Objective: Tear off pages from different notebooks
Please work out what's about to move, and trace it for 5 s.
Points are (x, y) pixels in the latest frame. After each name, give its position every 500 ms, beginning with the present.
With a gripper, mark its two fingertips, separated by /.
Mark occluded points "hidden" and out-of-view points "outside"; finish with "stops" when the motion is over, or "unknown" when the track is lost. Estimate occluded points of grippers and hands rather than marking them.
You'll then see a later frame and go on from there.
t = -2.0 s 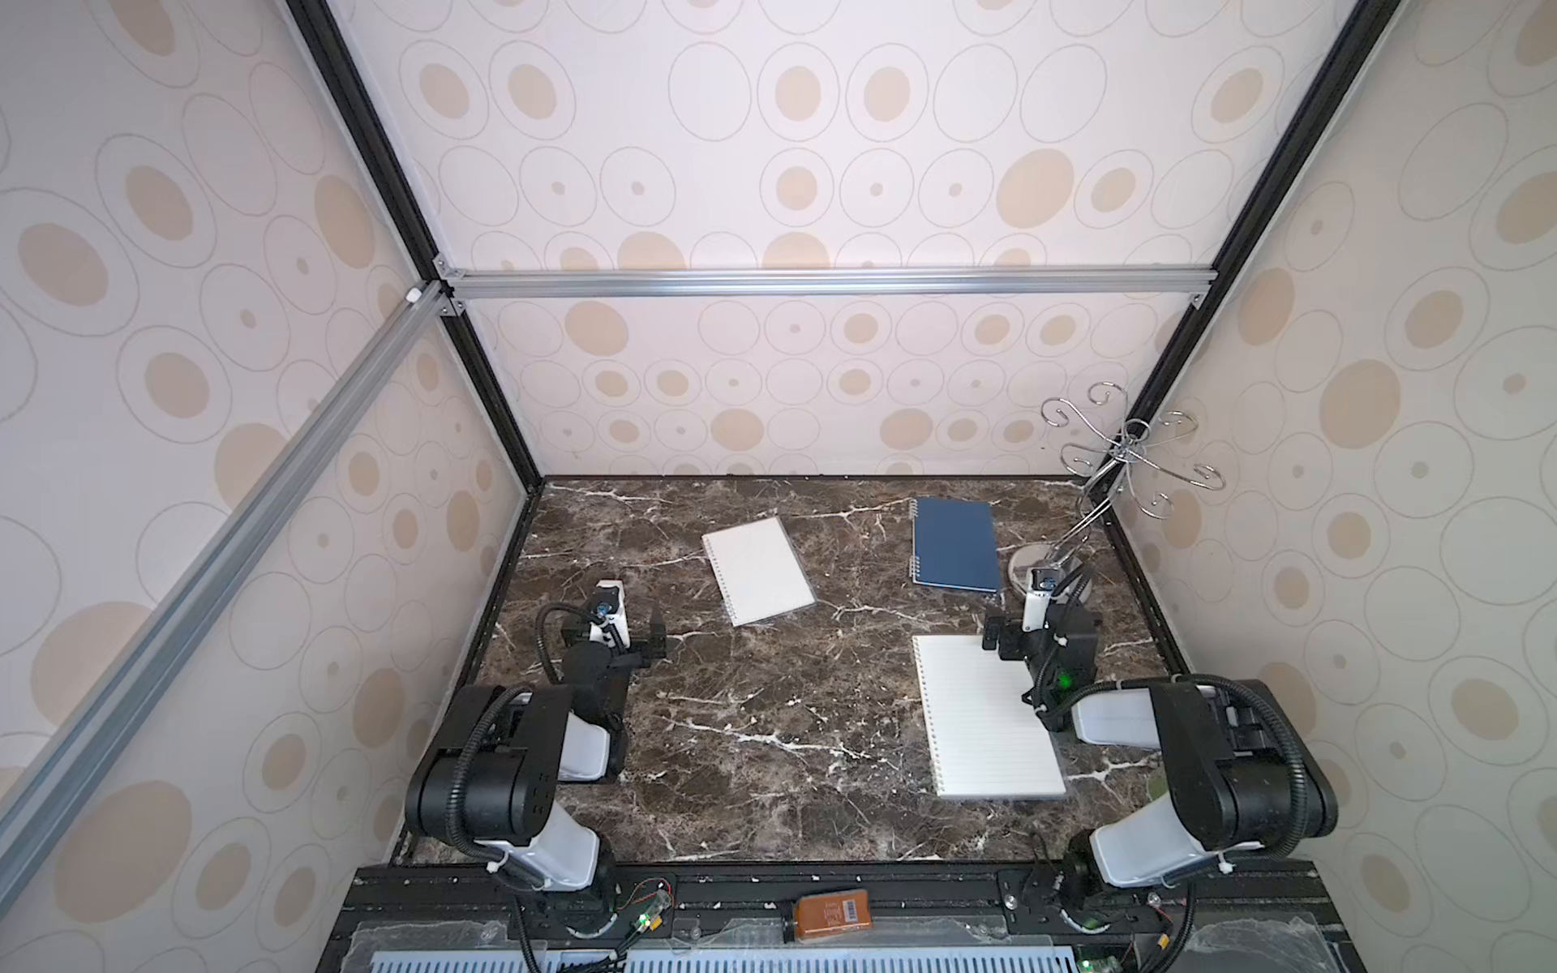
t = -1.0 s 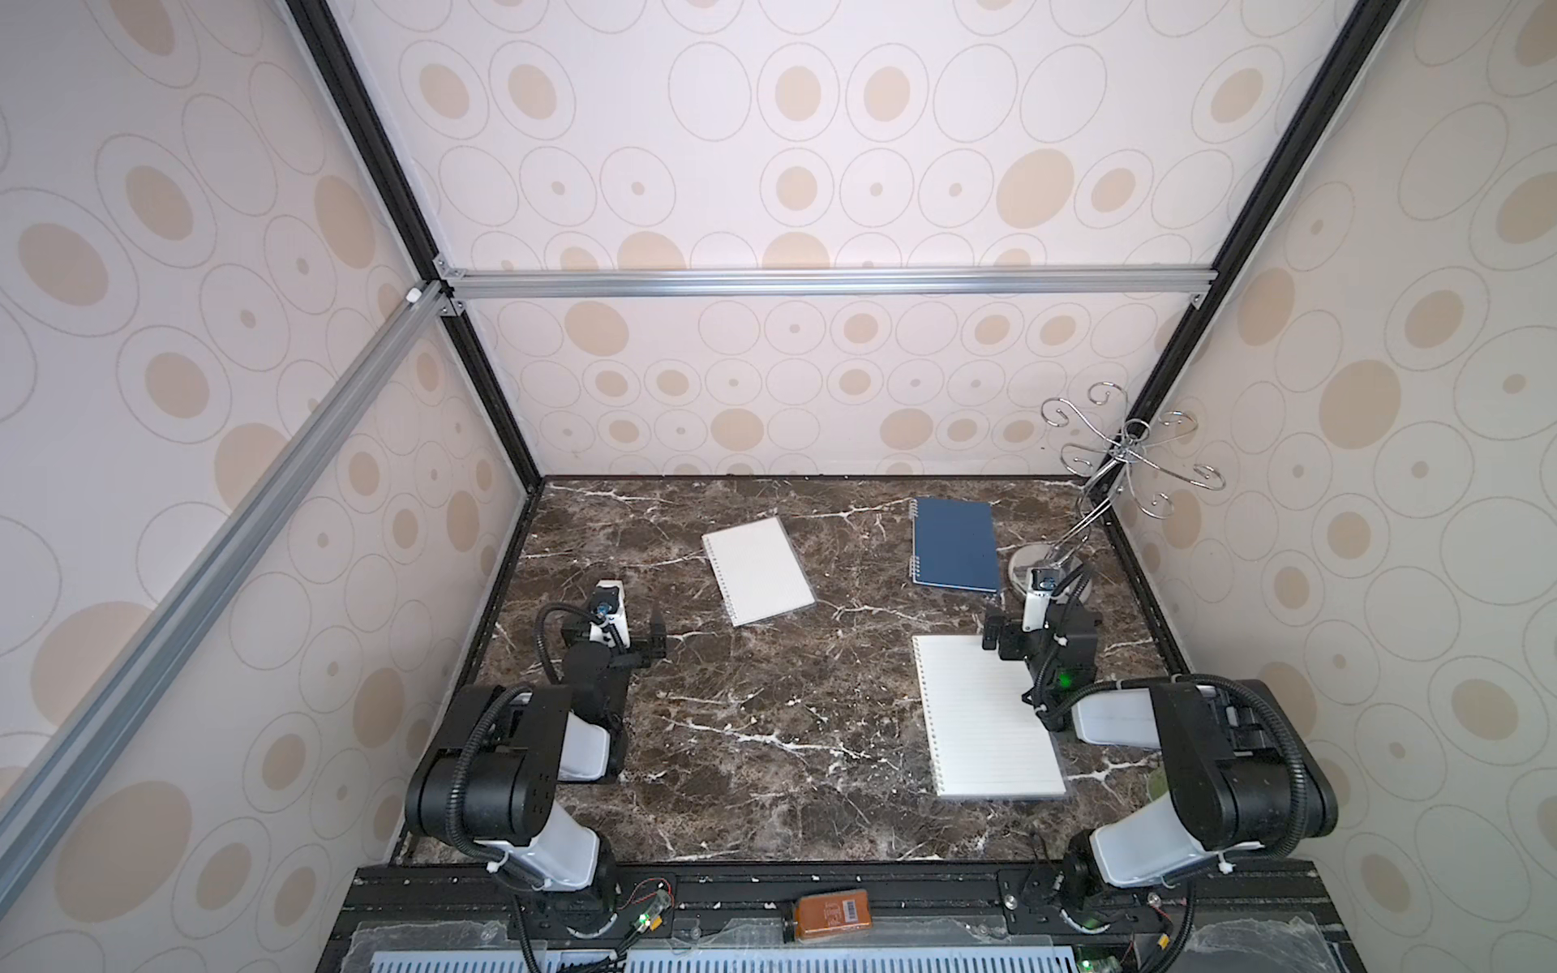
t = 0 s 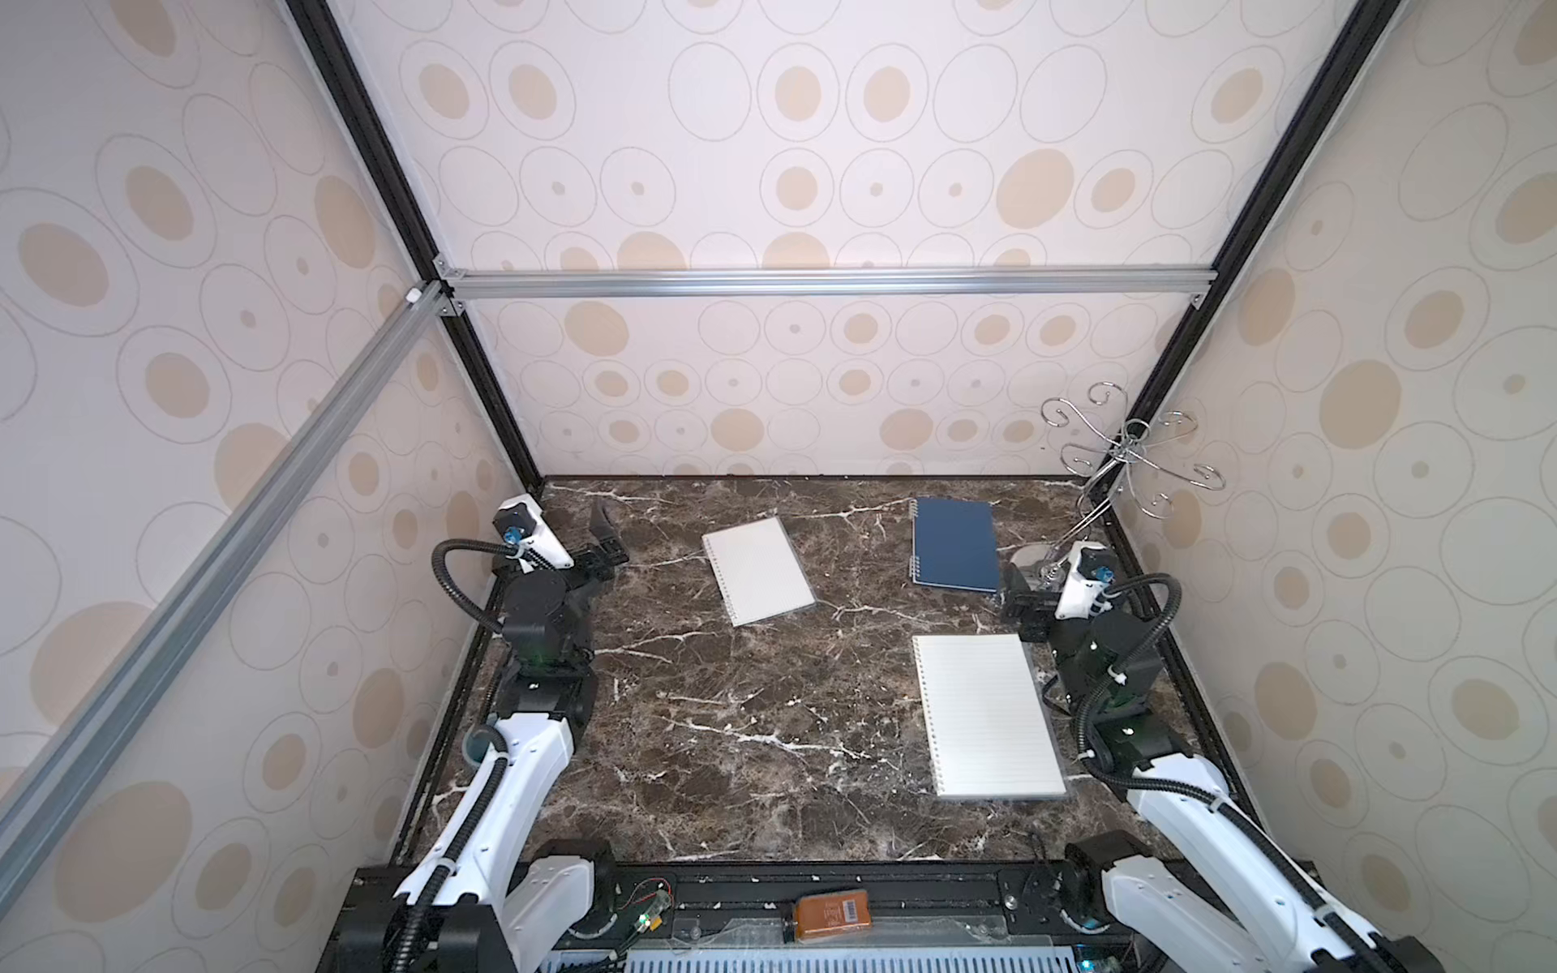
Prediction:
small white spiral notebook with translucent cover: (759, 569) (759, 569) (759, 569) (759, 569) (770, 605) (781, 640) (791, 655) (799, 656) stops
left gripper: (596, 504)/(601, 513) (630, 530)/(637, 540) (727, 528)/(732, 542) (752, 528)/(752, 540) (771, 555)/(770, 568) (790, 583)/(788, 597) (798, 603)/(794, 618) (798, 619)/(792, 634) (798, 635)/(791, 649) stops
right gripper: (1010, 567)/(1007, 584) (995, 584)/(993, 601) (912, 579)/(920, 601) (885, 586)/(893, 606) (885, 593)/(894, 612) (885, 600)/(895, 618) (873, 611)/(881, 625) (851, 623)/(858, 634) (830, 635)/(834, 642) stops

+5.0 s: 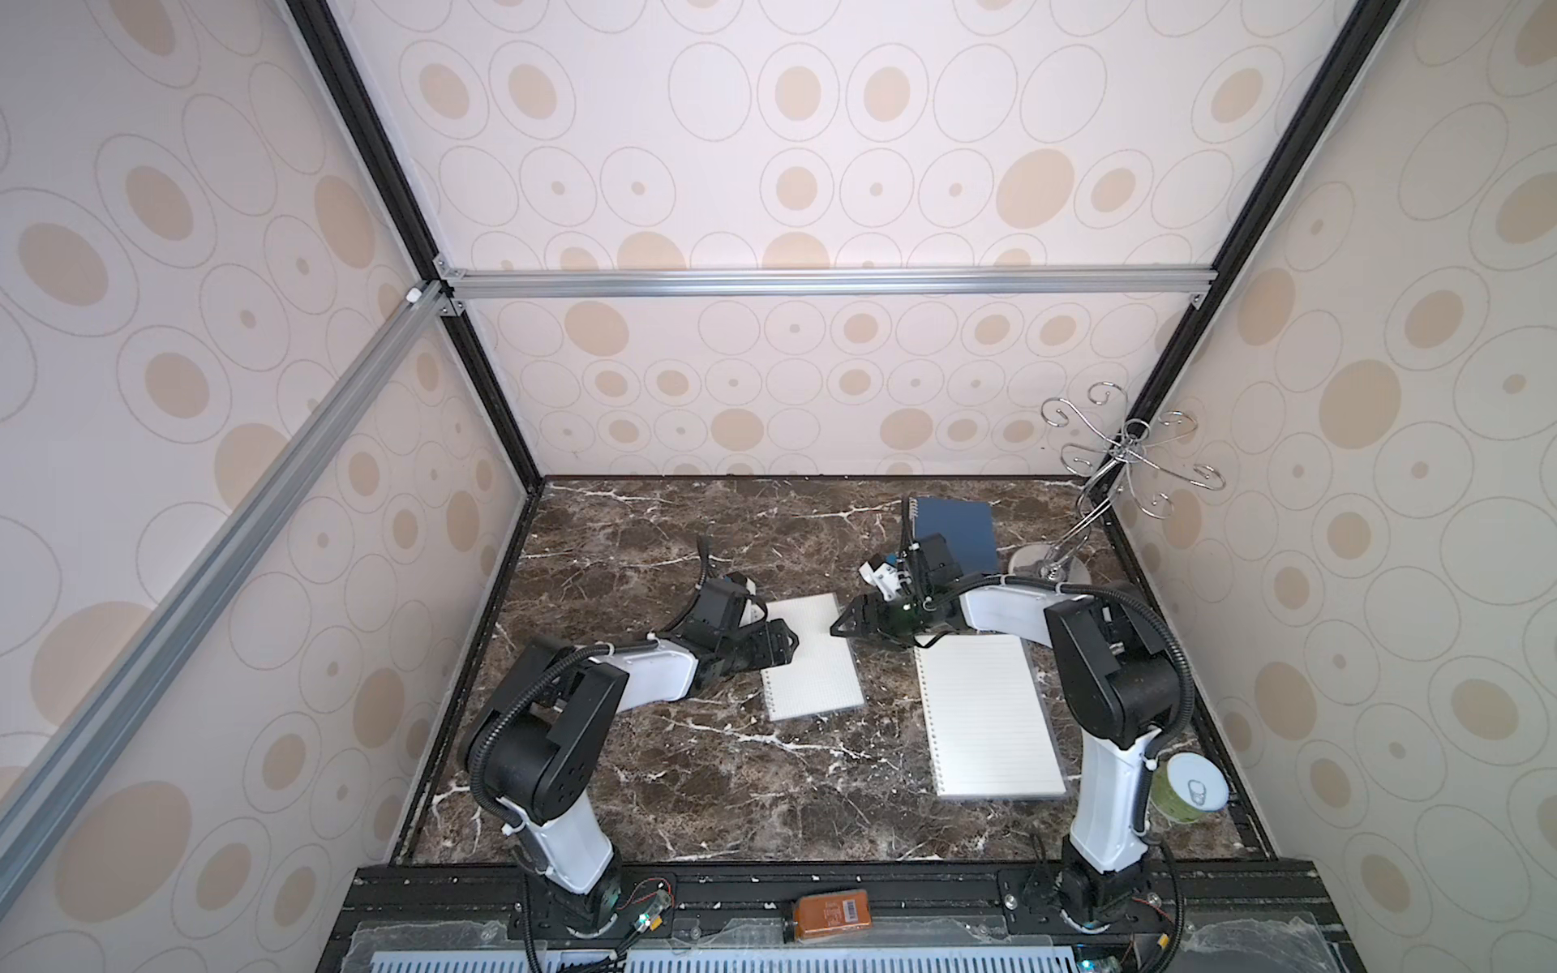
left gripper: (798, 637)/(791, 652) (798, 640)/(791, 654) (798, 640)/(791, 654) (803, 645)/(795, 659) (820, 647)/(810, 664) (759, 613)/(752, 632) (716, 595)/(723, 620) (729, 614)/(736, 639) (764, 645)/(765, 666) (782, 647)/(779, 665) (799, 649)/(794, 665)
right gripper: (830, 628)/(834, 635) (825, 628)/(827, 632) (825, 628)/(827, 632) (825, 623)/(827, 628) (825, 608)/(827, 613) (795, 615)/(798, 623) (739, 656)/(743, 663) (775, 640)/(779, 649) (828, 611)/(833, 620) (829, 619)/(834, 627) (831, 628)/(836, 633)

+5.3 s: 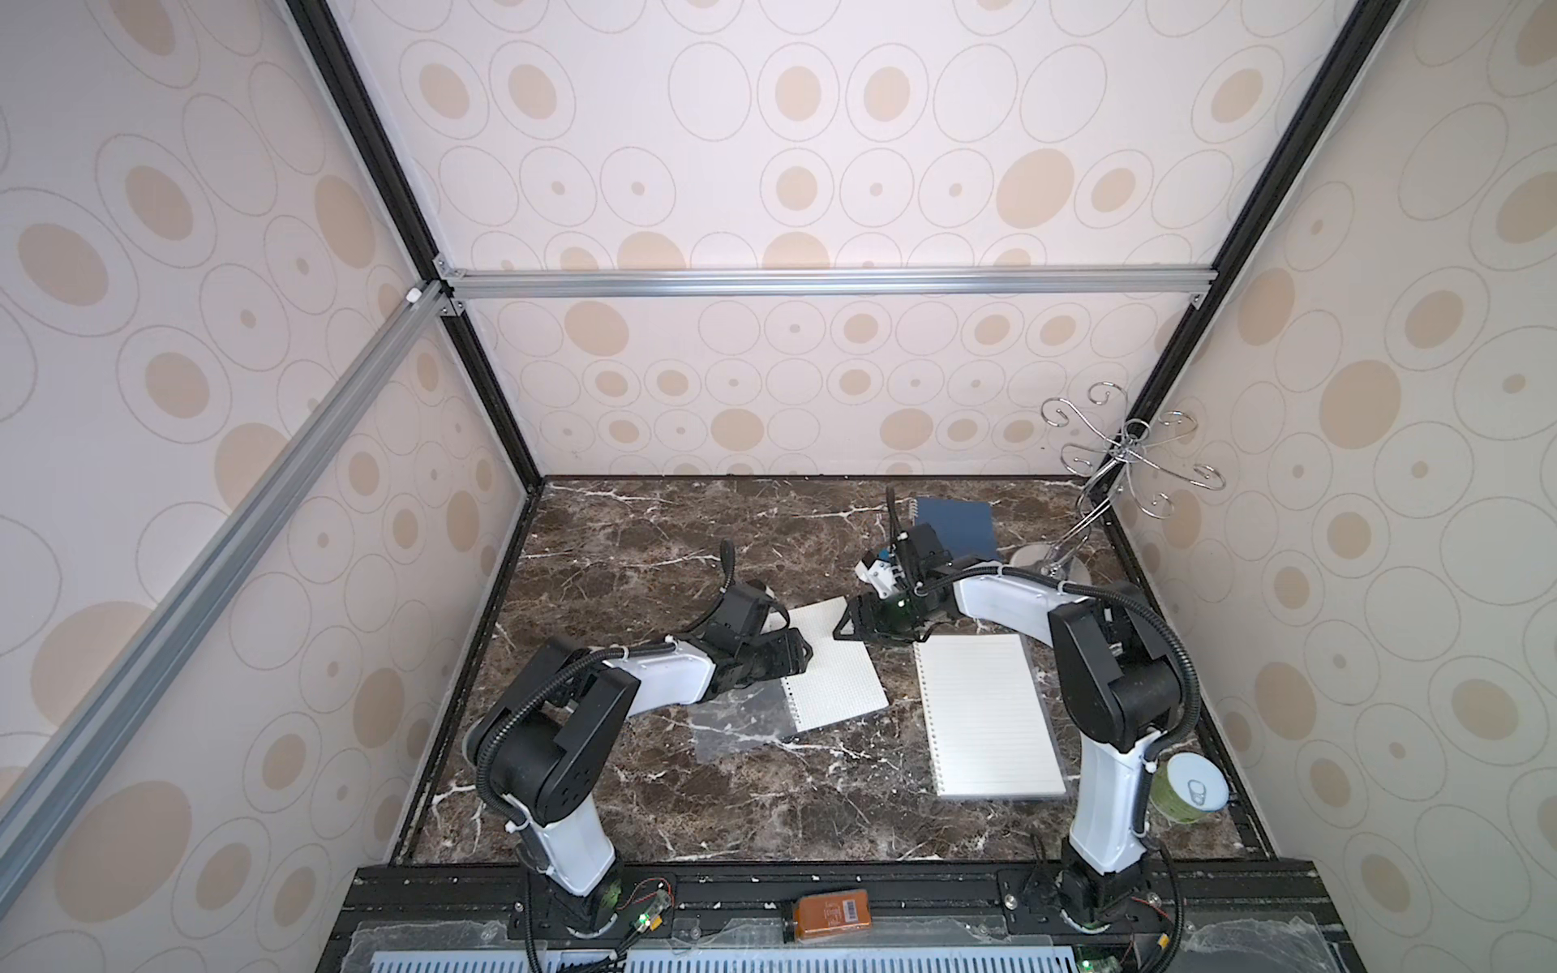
right gripper: (832, 632)/(837, 637) (837, 634)/(841, 639) (837, 638)/(843, 644) (830, 645)/(836, 652) (816, 645)/(821, 653) (802, 647)/(808, 655) (799, 647)/(807, 657) (807, 642)/(826, 654) (821, 620)/(839, 631) (834, 598)/(852, 608) (834, 598)/(853, 608)

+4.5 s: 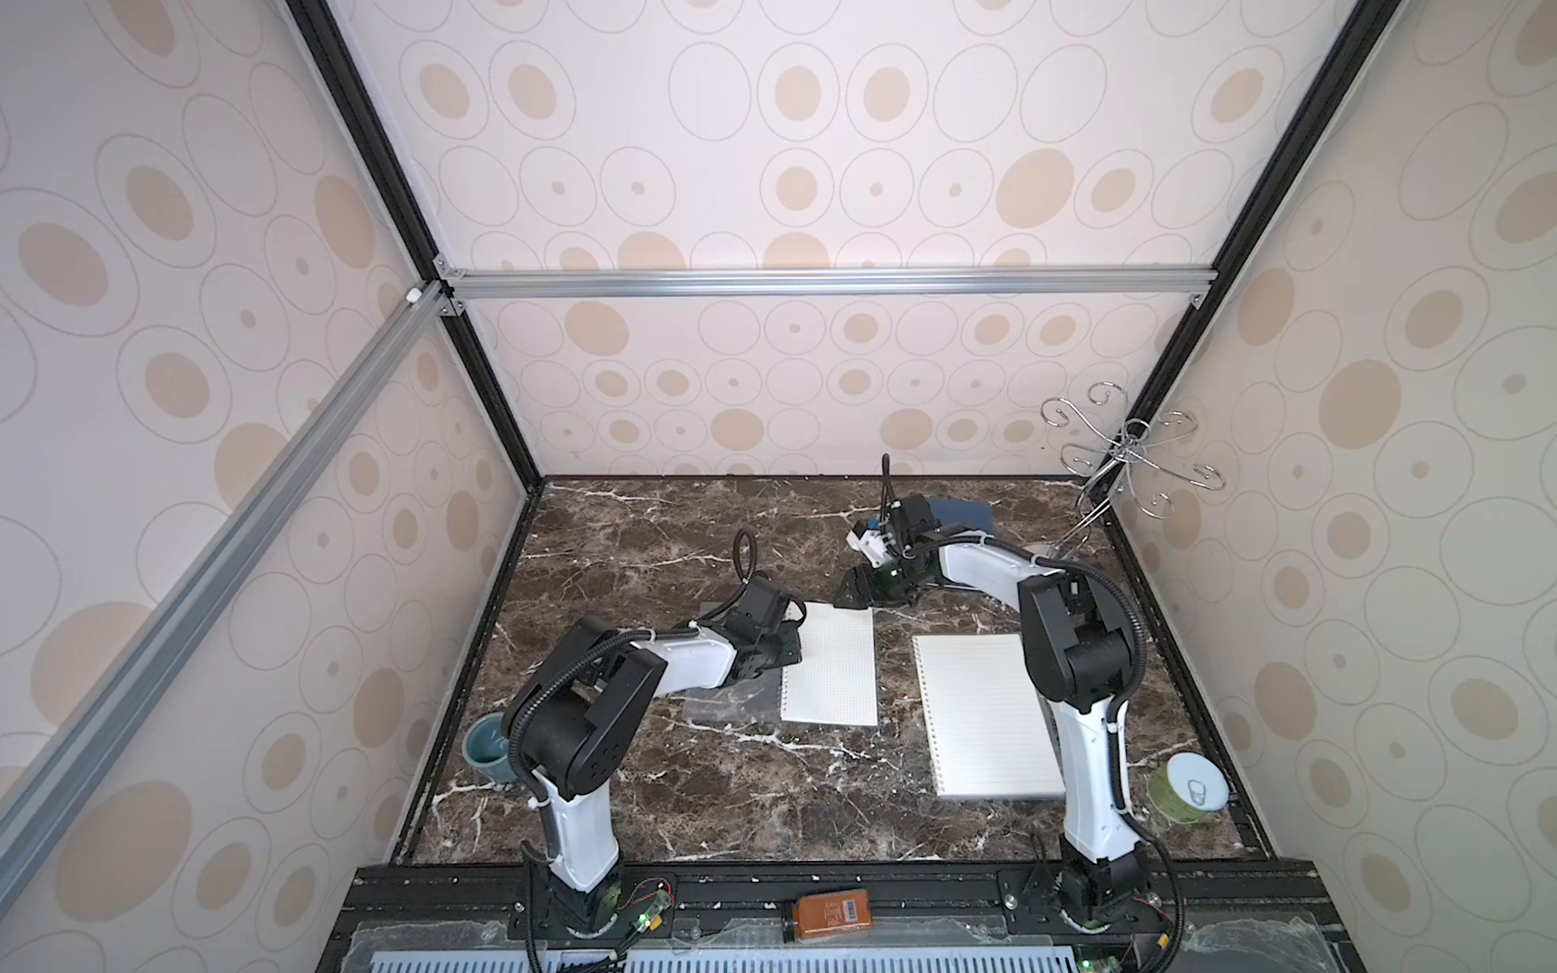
right gripper: (834, 598)/(852, 608) (834, 598)/(853, 608) (837, 602)/(854, 611) (842, 608)/(853, 615) (840, 608)/(849, 615) (842, 610)/(848, 615) (853, 624)/(858, 629) (855, 654)/(860, 659) (846, 671)/(865, 686) (848, 663)/(865, 685) (852, 650)/(865, 677)

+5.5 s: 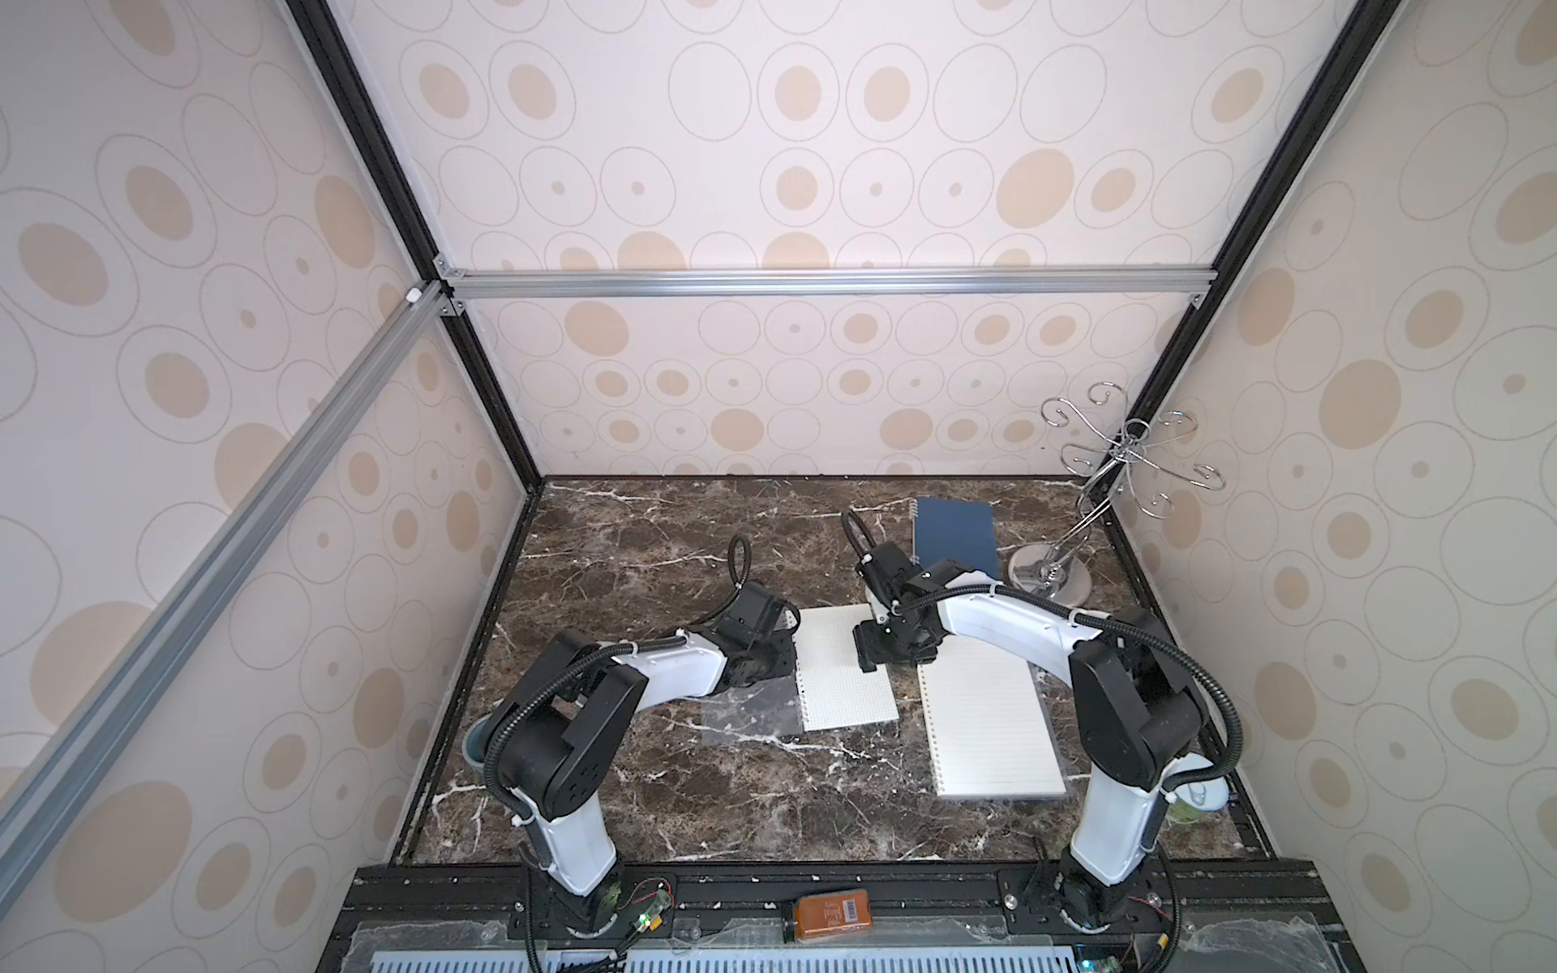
right gripper: (856, 637)/(864, 669) (844, 641)/(853, 674) (833, 644)/(843, 679) (826, 642)/(835, 678) (817, 642)/(825, 674) (803, 642)/(803, 664) (793, 642)/(793, 657) (809, 647)/(812, 657) (837, 666)/(842, 673) (857, 684)/(861, 689) (853, 680)/(858, 685)

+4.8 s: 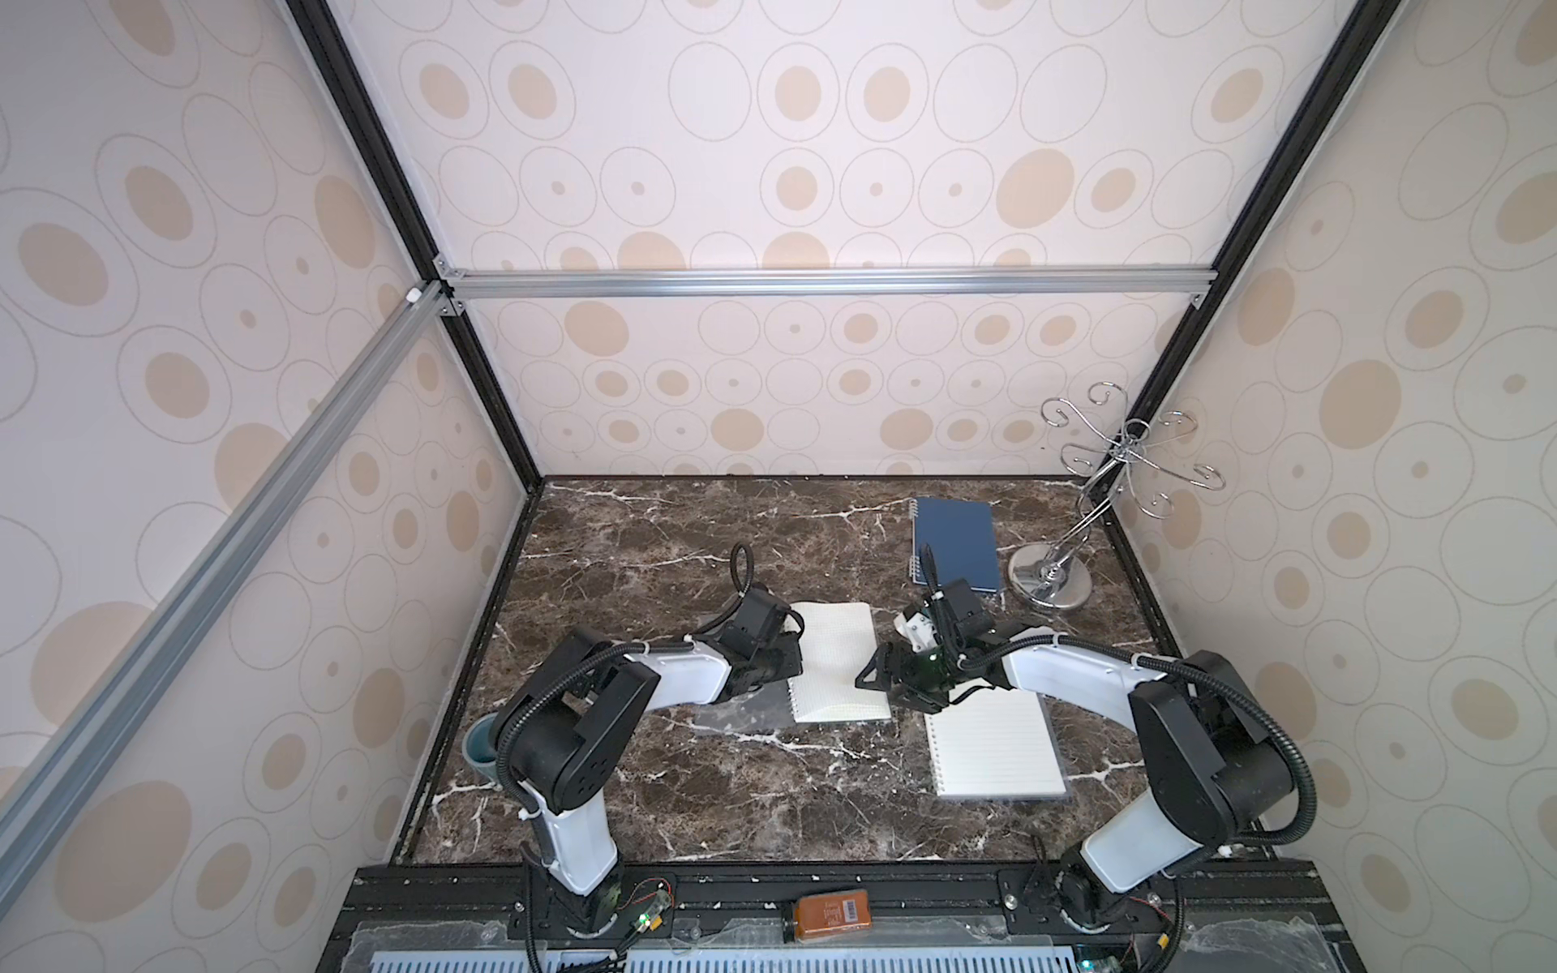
right gripper: (854, 681)/(859, 686) (852, 679)/(857, 684) (852, 679)/(857, 684) (856, 681)/(861, 686) (856, 681)/(861, 686) (852, 679)/(857, 684) (853, 679)/(860, 687) (849, 680)/(867, 696) (845, 673)/(872, 697) (839, 648)/(871, 671) (830, 618)/(866, 635)

